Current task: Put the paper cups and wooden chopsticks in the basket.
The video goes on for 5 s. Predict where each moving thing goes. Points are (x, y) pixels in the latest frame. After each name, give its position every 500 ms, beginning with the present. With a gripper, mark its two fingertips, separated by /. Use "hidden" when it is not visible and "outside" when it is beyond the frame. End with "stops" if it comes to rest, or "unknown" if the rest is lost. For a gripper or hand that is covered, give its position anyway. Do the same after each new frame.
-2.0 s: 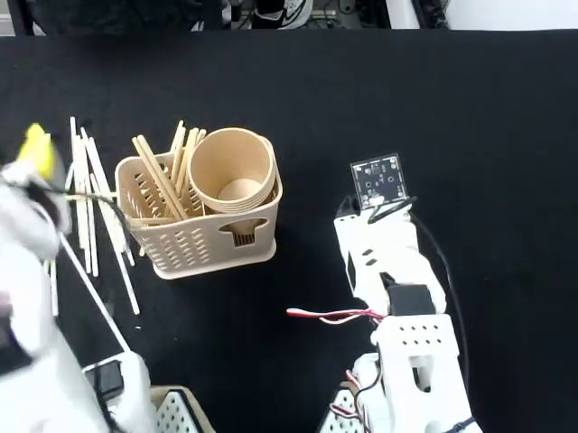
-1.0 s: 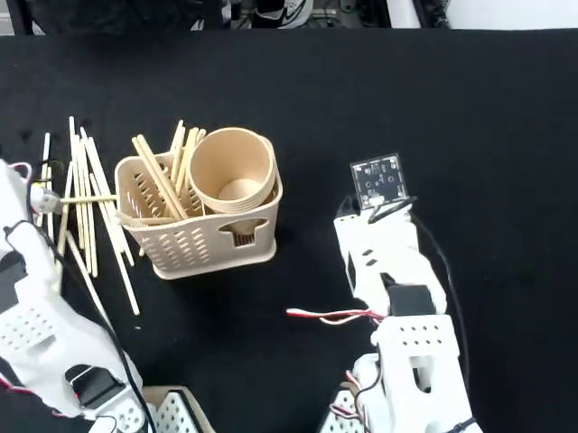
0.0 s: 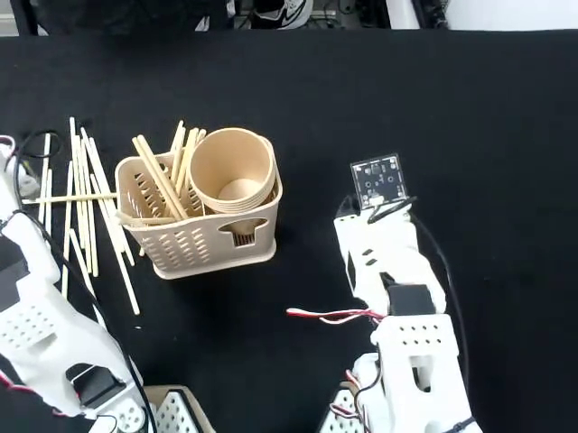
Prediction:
wooden chopstick: (61, 198) (60, 191) (42, 204) (24, 216) (26, 210) (59, 177) (76, 124) (98, 136) (123, 155) (147, 174) (155, 179)
wooden chopstick: (49, 235) (46, 233) (33, 229) (19, 225) (13, 206) (18, 162) (89, 161) (138, 218) (143, 221) (148, 224) (149, 225)
wooden chopstick: (42, 196) (42, 196) (54, 190) (67, 185) (75, 181) (75, 181) (75, 181) (75, 181) (75, 181) (75, 181) (69, 185)
wooden chopstick: (68, 229) (67, 227) (71, 230) (76, 233) (79, 235) (79, 235) (79, 235) (79, 235) (79, 235) (79, 235) (73, 230)
wooden chopstick: (83, 204) (83, 204) (87, 201) (91, 198) stops
wooden chopstick: (89, 207) (89, 207) (94, 205) (99, 203) stops
wooden chopstick: (95, 300) (94, 300) (118, 296) (143, 291) (157, 288) stops
left gripper: (33, 180)/(13, 198) (47, 182)/(18, 200) (29, 190)/(11, 204) (11, 198)/(4, 207) (0, 178)/(0, 187) (0, 117)/(0, 131) (74, 103)/(48, 117) (105, 124)/(69, 138) (83, 146)/(47, 161) (60, 169)/(24, 183) (49, 169)/(18, 185)

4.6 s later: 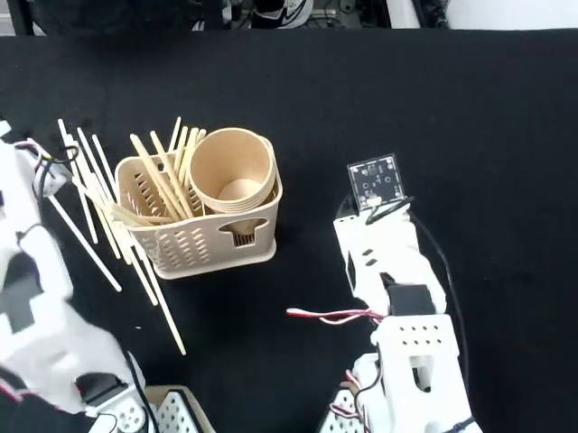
wooden chopstick: (75, 181) (68, 187) (60, 192) (58, 194) (63, 190) (61, 189) (55, 197) (49, 209) (51, 214) (51, 215) (55, 229)
wooden chopstick: (79, 235) (72, 229) (65, 223) (60, 218) (58, 213) (58, 213) (56, 214) (54, 220) (52, 230) stops
left gripper: (56, 173)/(20, 188) (47, 168)/(18, 184) (38, 163)/(16, 181) (33, 156)/(13, 177) (33, 144)/(11, 171) (31, 145)/(10, 170) (34, 162)/(15, 178) (26, 176)/(14, 185) (15, 175)/(2, 189) (24, 171)/(1, 193) (20, 189)/(8, 199)

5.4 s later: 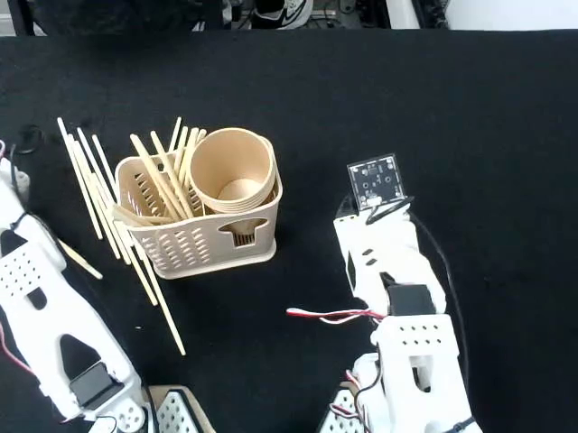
wooden chopstick: (51, 234) (45, 238) (30, 218) (38, 193) (88, 187) (137, 180) stops
wooden chopstick: (51, 235) (44, 239) (30, 221) (39, 197) (91, 188) (144, 180) stops
wooden chopstick: (79, 179) (79, 179) (79, 179) (79, 179) (79, 179) (79, 179) (79, 179) (79, 179) (73, 183) (56, 192) (54, 193)
wooden chopstick: (94, 197) (94, 197) (94, 197) (94, 197) (94, 197) (94, 197) (94, 197) (93, 197) (84, 199) (63, 201) (52, 203)
wooden chopstick: (102, 202) (102, 202) (102, 202) (102, 202) (102, 202) (102, 202) (102, 202) (101, 202) (90, 201) (59, 187) (29, 165)
wooden chopstick: (124, 239) (124, 239) (124, 239) (124, 239) (124, 239) (124, 239) (124, 239) (123, 240) (116, 244) (98, 251) (98, 251)
left gripper: (11, 195)/(4, 200) (3, 190)/(1, 195) (0, 171)/(0, 179) (21, 148)/(12, 158) (75, 131)/(44, 144) (128, 114)/(75, 129) (51, 126)/(8, 145) (81, 154)/(45, 170) (81, 172)/(60, 180) (51, 162)/(41, 168) (19, 136)/(8, 142)

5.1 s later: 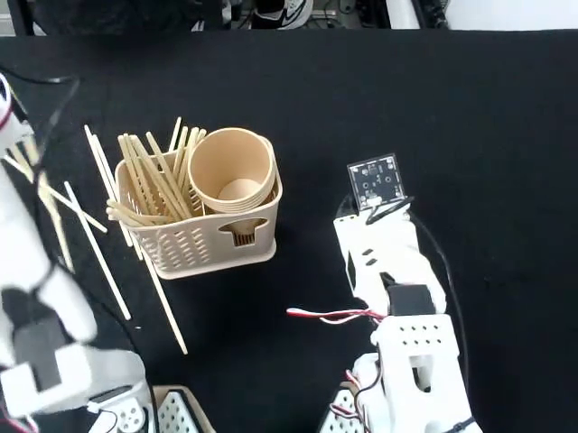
wooden chopstick: (50, 204) (34, 207) (17, 212) (16, 212) (15, 212) (14, 212) (14, 212) (15, 212) (25, 210) (48, 206) (50, 201)
wooden chopstick: (23, 161) (23, 178) (50, 191) (91, 190) (133, 190) (149, 189) stops
wooden chopstick: (98, 251) (109, 247) (114, 245) stops
left gripper: (13, 131)/(2, 137) (0, 117)/(0, 129) (22, 132)/(10, 147) (59, 134)/(28, 153) (95, 135)/(45, 158) (62, 149)/(26, 172) (20, 171)/(0, 192) (23, 189)/(1, 204) (24, 194)/(11, 203) (45, 186)/(29, 195) (49, 175)/(29, 188)

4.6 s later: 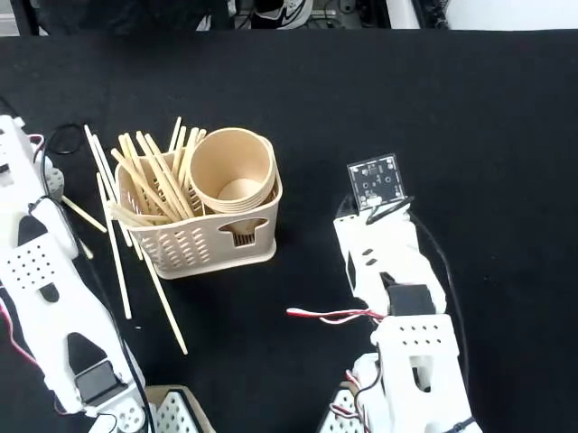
wooden chopstick: (53, 190) (60, 183) (66, 176) (65, 177) (62, 180) (60, 182) (61, 181) (74, 173) (77, 174) (74, 179) (60, 186)
wooden chopstick: (52, 206) (49, 200) (46, 195) (45, 196) (45, 199) (48, 197) (55, 188) (72, 181) (76, 182) (74, 185) (67, 193)
wooden chopstick: (114, 245) (114, 245) (114, 245) (114, 245) (114, 245) (114, 245) (114, 245) (114, 245) (114, 245) (116, 244) (125, 241)
left gripper: (49, 185)/(33, 193) (50, 173)/(28, 186) (50, 161)/(24, 180) (47, 161)/(22, 179) (42, 164)/(21, 180) (38, 166)/(18, 180) (33, 164)/(14, 180) (47, 152)/(26, 170) (61, 144)/(38, 164) (69, 144)/(46, 163) (49, 162)/(39, 170)

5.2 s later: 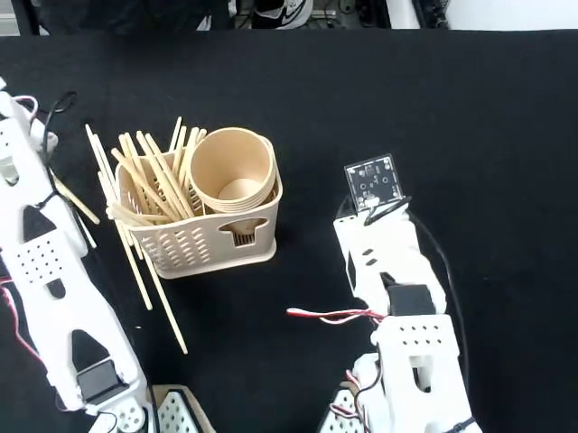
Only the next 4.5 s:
wooden chopstick: (52, 179) (57, 190) (61, 189) (61, 189) (60, 189) (61, 190) (56, 186) (40, 181) (35, 188) (32, 158)
wooden chopstick: (65, 192) (65, 192) (79, 185) (78, 185) (75, 186) (68, 190) (57, 188) (41, 184) (36, 191) (31, 163)
left gripper: (40, 153)/(29, 162) (47, 161)/(34, 170) (56, 159)/(38, 171) (55, 142)/(33, 166) (61, 153)/(38, 172) (59, 169)/(44, 179) (47, 169)/(39, 175) (25, 159)/(18, 164) (11, 153)/(3, 159) (10, 131)/(0, 143)

